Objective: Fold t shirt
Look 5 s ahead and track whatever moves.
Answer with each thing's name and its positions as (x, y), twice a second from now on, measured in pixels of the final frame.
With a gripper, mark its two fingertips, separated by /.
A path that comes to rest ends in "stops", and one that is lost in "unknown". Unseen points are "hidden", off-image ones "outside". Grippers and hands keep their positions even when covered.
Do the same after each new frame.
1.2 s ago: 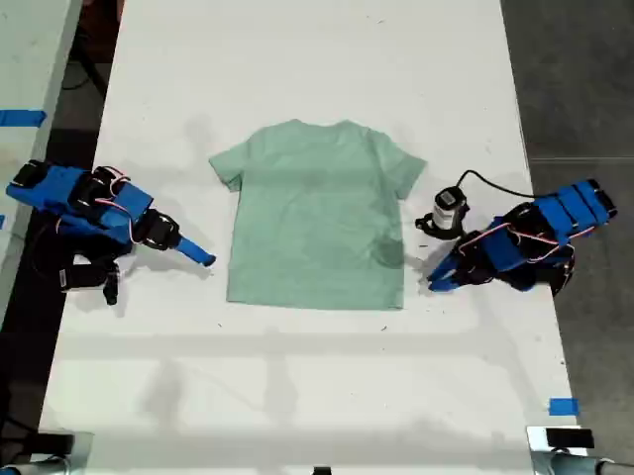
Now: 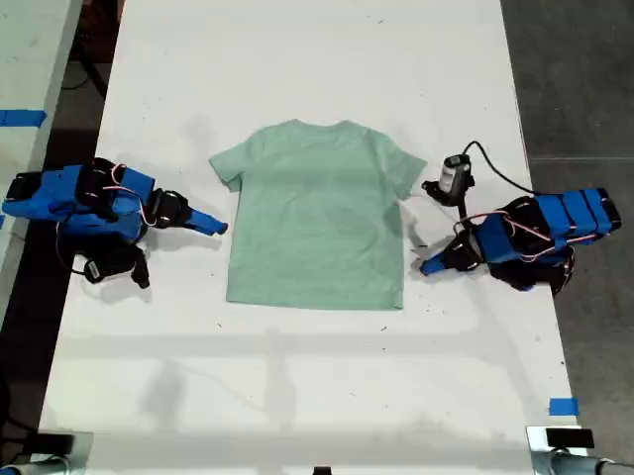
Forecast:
robot's left gripper: (218, 232)/(223, 231) (218, 195)/(219, 194) (214, 182)/(214, 182) (214, 182)/(214, 182) (214, 182)/(214, 182) (214, 182)/(214, 182) (214, 182)/(214, 182) (214, 182)/(214, 182) (214, 182)/(214, 182) (214, 181)/(214, 181) (208, 167)/(208, 167)
robot's right gripper: (428, 266)/(425, 267) (418, 250)/(413, 249) (441, 180)/(441, 179) (436, 176)/(410, 171) (426, 161)/(412, 157) (420, 161)/(417, 160) (377, 136)/(375, 136) (332, 158)/(327, 158) (352, 158)/(326, 155) (432, 204)/(420, 201) (430, 237)/(427, 237)

